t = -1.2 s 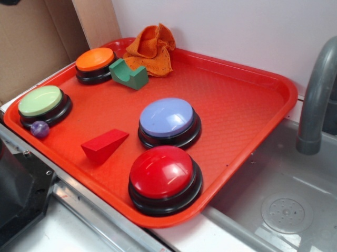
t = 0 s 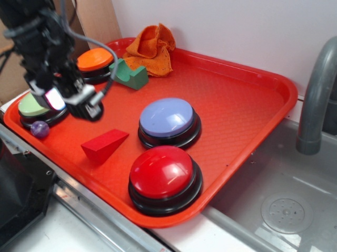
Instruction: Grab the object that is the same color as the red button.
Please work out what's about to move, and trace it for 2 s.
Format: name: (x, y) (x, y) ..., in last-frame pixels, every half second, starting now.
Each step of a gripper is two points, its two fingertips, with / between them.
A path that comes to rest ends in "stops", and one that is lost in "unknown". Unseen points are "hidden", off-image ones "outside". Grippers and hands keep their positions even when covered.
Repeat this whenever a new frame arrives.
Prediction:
red wedge block: (104, 146) (104, 146) (102, 146) (92, 136) (90, 82)
robot's right gripper: (65, 105)/(95, 111) (89, 141)/(118, 149) (99, 150)/(126, 156) (90, 145)/(113, 151) (86, 86)/(111, 89)

